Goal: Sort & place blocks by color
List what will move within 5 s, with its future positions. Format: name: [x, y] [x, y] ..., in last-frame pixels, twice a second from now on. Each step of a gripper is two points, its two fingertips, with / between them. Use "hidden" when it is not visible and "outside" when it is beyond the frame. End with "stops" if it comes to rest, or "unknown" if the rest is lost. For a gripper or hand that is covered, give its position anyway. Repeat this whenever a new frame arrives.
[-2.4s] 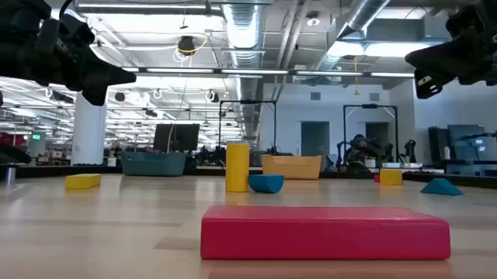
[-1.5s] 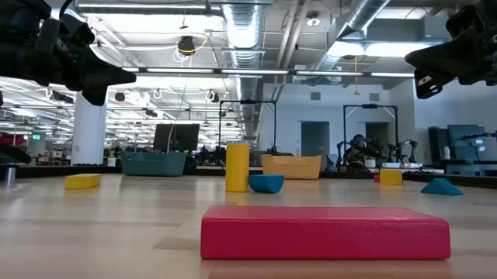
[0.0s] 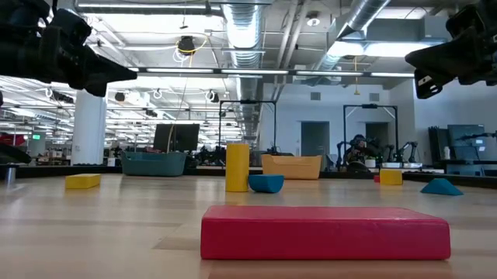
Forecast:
small red rectangular block: [384, 179] [384, 179] [384, 179] [384, 179] [384, 179] [384, 179] [384, 179] [384, 179] [381, 176] [326, 134] [299, 109]
robot's left gripper: [137, 76]/[137, 76] [133, 72]/[133, 72] [130, 82]/[130, 82] [131, 93]/[131, 93] [136, 96]/[136, 96] [140, 93]/[141, 89] [138, 93]/[140, 84] [141, 79]/[142, 71] [139, 112]/[142, 104] [148, 107]/[151, 96] [155, 106]/[161, 88]
robot's right gripper: [408, 61]/[406, 63] [393, 48]/[392, 50] [380, 90]/[380, 91] [392, 137]/[392, 137] [364, 139]/[366, 140] [369, 166]/[388, 168] [378, 181]/[400, 180] [382, 182]/[398, 181] [373, 174]/[381, 174] [317, 128]/[324, 132] [290, 103]/[295, 106]

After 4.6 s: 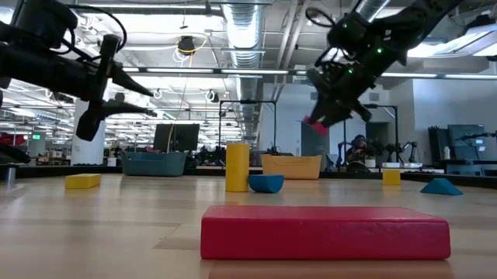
small red rectangular block: [315, 126] [295, 105] [286, 95] [271, 93] [256, 91] [236, 94] [192, 121] [151, 146] [142, 158] stops
robot's left gripper: [149, 111]/[154, 97] [159, 101]/[165, 84] [182, 92]/[190, 76] [227, 89]/[239, 70] [232, 99]/[246, 80] [240, 86]/[241, 84] [185, 121]/[187, 121] [149, 141]/[152, 141] [140, 160]/[149, 160] [168, 111]/[178, 109] [193, 70]/[200, 64]
robot's right gripper: [307, 121]/[314, 125] [290, 103]/[294, 106] [282, 94]/[284, 96] [248, 93]/[251, 93] [242, 90]/[245, 90] [239, 86]/[243, 85] [272, 98]/[286, 97] [280, 109]/[293, 110] [289, 118]/[302, 120] [309, 120]/[321, 123] [359, 131]/[371, 138]

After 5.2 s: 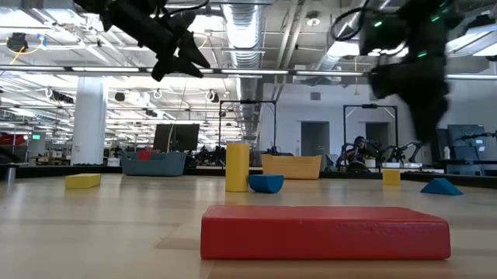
red cube: hidden hidden hidden hidden [495, 182] [303, 104] [282, 66] [261, 29] [252, 14] [215, 73] [165, 151]
robot's left gripper: [203, 75]/[209, 67] [203, 74]/[210, 68] [196, 89]/[200, 85] [189, 94]/[193, 92] [194, 90]/[198, 87] [200, 83]/[202, 82] [232, 22]/[230, 19] [244, 9]/[246, 1] [256, 8]/[259, 4] [210, 80]/[215, 79] [164, 157]/[171, 157]
robot's right gripper: [419, 140]/[426, 145] outside outside outside outside [291, 96]/[298, 110] [247, 1]/[246, 18] [249, 4]/[248, 19] outside/[249, 10] [252, 18]/[253, 51] [250, 29]/[255, 63]

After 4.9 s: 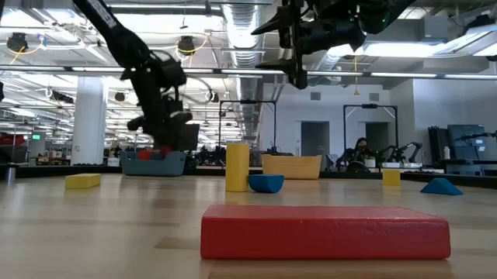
long red block: [325, 232] [325, 232] [325, 232] [325, 232] [325, 232] [323, 222] [313, 170] [308, 139] hidden hidden hidden
robot's left gripper: [167, 151]/[174, 151] [149, 161]/[162, 162] [175, 103]/[186, 99] [191, 64]/[200, 56] outside outside outside outside outside outside outside
robot's right gripper: [251, 31]/[255, 64] [252, 36]/[258, 69] [270, 60]/[278, 89] [303, 62]/[296, 90] [333, 37]/[300, 76] [341, 220]/[299, 205] [366, 248]/[348, 234] [290, 5]/[294, 27] outside outside outside

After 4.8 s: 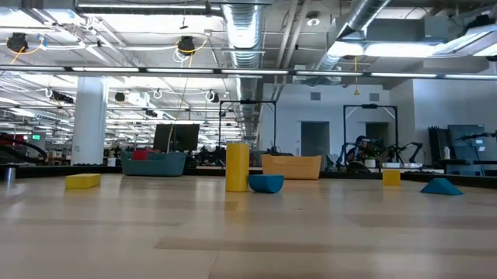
long red block: hidden hidden hidden [189, 102] [162, 137] hidden hidden hidden hidden hidden hidden
yellow cube: [391, 177] [391, 177] [391, 177] [391, 177] [391, 177] [391, 177] [391, 177] [391, 177] [391, 177] [392, 177] [373, 168]
robot's left gripper: outside outside [241, 18]/[241, 16] [178, 100]/[179, 100] [160, 128]/[163, 128] [161, 133]/[176, 126] [209, 61]/[219, 51] [213, 35]/[222, 24] [199, 51]/[208, 41] [214, 48]/[223, 36] [205, 37]/[212, 27]
robot's right gripper: outside outside outside/[232, 18] [281, 44]/[285, 69] [287, 48]/[291, 71] [290, 55]/[294, 78] [320, 85]/[322, 105] [361, 142]/[369, 143] [388, 175]/[395, 173] [390, 180]/[394, 178] [382, 175]/[385, 174]

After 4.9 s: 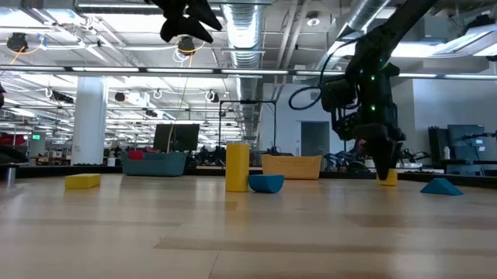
yellow cube: [388, 177] [314, 133] [299, 148] hidden hidden hidden hidden hidden hidden hidden hidden
long yellow block: [82, 181] [82, 181] [82, 181] [82, 181] [82, 181] [82, 181] [83, 181] [82, 181] [99, 156] [132, 103] [146, 67]
robot's left gripper: [211, 40]/[219, 29] [193, 23]/[196, 18] [193, 66]/[196, 62] [168, 85]/[170, 83] [114, 103]/[118, 99] [64, 157]/[81, 151] [79, 183]/[99, 174] [84, 188]/[95, 185] [95, 180]/[97, 179] [152, 87]/[149, 85] [163, 61]/[159, 59]
robot's right gripper: [387, 178]/[390, 177] [306, 128]/[311, 134] [292, 145]/[297, 148] [288, 164]/[298, 166] [259, 119]/[275, 126] [220, 83]/[241, 100] [193, 103]/[224, 123] [187, 89]/[217, 109] [183, 87]/[213, 109] [151, 45]/[174, 81] [154, 48]/[172, 77]

